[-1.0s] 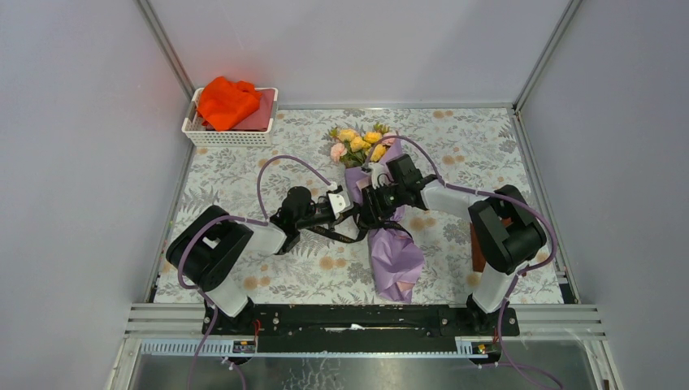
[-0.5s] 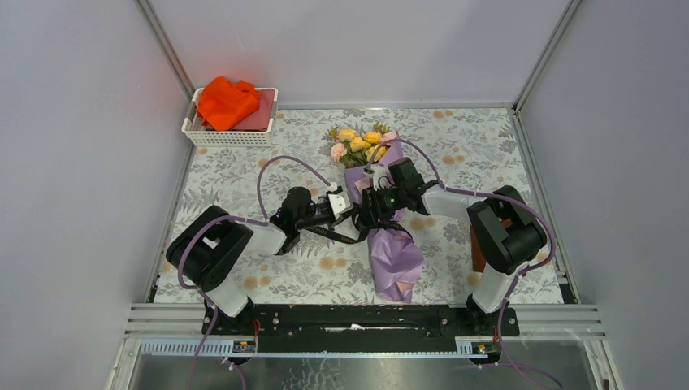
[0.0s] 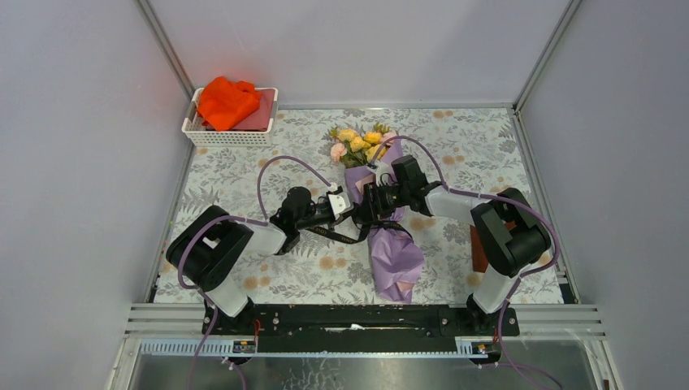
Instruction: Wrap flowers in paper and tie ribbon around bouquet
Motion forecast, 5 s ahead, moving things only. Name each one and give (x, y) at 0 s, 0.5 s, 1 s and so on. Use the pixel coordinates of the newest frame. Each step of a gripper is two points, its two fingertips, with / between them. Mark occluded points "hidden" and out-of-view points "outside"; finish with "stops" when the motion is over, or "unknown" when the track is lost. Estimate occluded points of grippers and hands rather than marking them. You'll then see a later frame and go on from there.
black ribbon: (361, 228) (361, 228) (362, 227) (371, 226) (379, 225) (382, 224) (381, 224) (379, 224) (376, 224) (371, 226) (366, 226)
robot's left gripper: (359, 210)/(359, 210) (359, 210)/(359, 210) (358, 210)/(358, 210) (354, 218)/(354, 218) (352, 224)/(352, 224) (342, 230)/(342, 230) (337, 228)/(337, 228) (336, 228)/(336, 228) (336, 225)/(336, 226) (329, 212)/(327, 237) (322, 216)/(327, 238)
robot's right gripper: (353, 220)/(360, 218) (353, 227)/(358, 225) (367, 218)/(367, 218) (389, 207)/(389, 207) (424, 222)/(424, 222) (429, 218)/(429, 218) (428, 221)/(428, 221) (427, 221)/(427, 221) (427, 220)/(427, 220) (417, 203)/(424, 206) (406, 201)/(415, 202)

